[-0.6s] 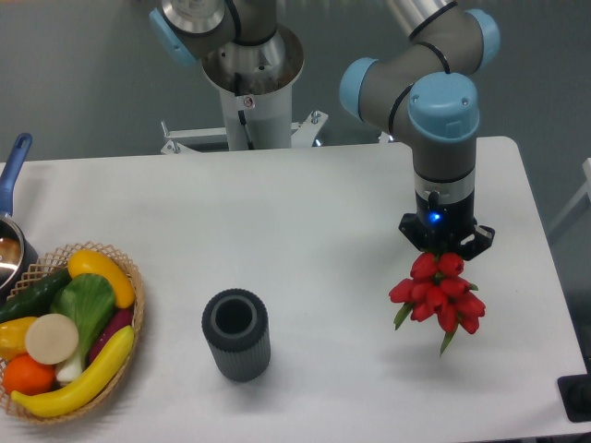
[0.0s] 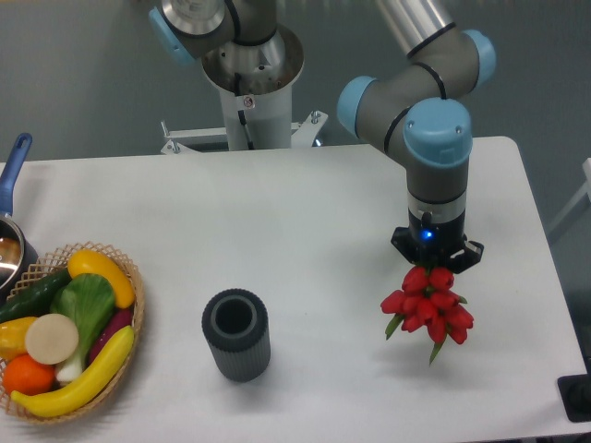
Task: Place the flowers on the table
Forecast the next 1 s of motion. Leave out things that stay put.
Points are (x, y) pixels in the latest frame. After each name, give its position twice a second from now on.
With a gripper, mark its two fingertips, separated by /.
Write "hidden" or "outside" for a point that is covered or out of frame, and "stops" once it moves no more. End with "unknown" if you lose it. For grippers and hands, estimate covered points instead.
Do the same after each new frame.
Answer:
red tulip bouquet: (428, 305) (413, 326) (412, 344)
black robot gripper: (429, 273)/(440, 277) (418, 296)/(429, 300) (400, 299)/(441, 312)

